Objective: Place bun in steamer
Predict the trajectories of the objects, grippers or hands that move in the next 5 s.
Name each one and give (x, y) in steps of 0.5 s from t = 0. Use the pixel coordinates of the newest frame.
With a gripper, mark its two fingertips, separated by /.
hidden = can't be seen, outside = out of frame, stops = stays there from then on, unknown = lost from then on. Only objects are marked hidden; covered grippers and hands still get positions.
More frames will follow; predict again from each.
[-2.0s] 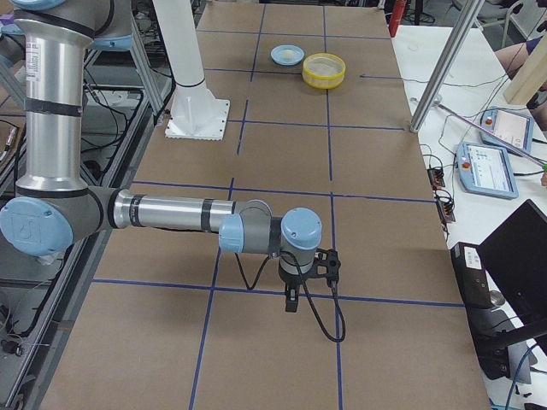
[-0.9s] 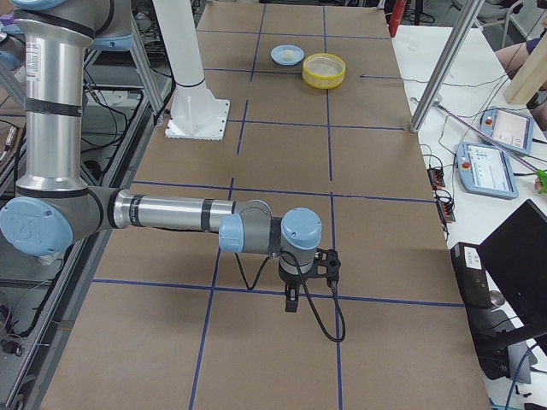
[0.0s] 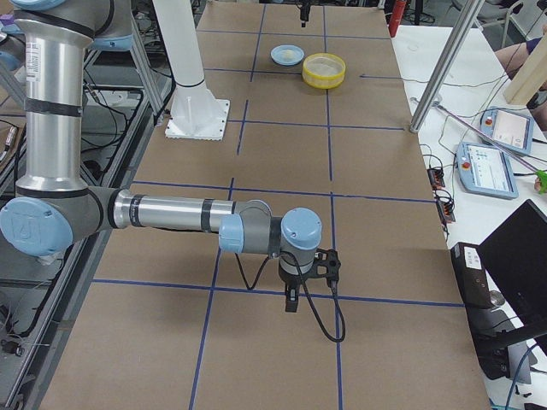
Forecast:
white bun: (288, 55) (288, 55) (288, 55) (288, 55) (288, 55) (288, 55) (296, 55) (308, 55) (319, 55) (321, 60) (321, 67)
right gripper: (303, 27)/(305, 22) (299, 37)/(300, 31) (292, 50)/(294, 44) (288, 58)/(290, 52) (288, 58)/(289, 53) (287, 58)/(289, 54) (296, 58)/(297, 54) (307, 58)/(308, 53) (318, 57)/(319, 53) (320, 63)/(321, 58) (320, 69)/(321, 65)

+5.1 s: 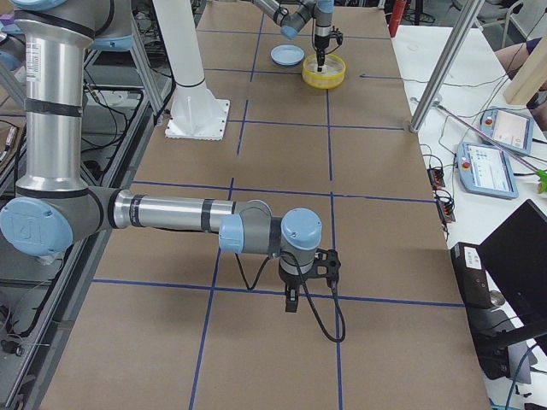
right gripper: (320, 71)/(321, 67) (322, 60)/(323, 56) (324, 50)/(325, 45) (326, 40)/(327, 35) outside outside outside outside outside outside outside

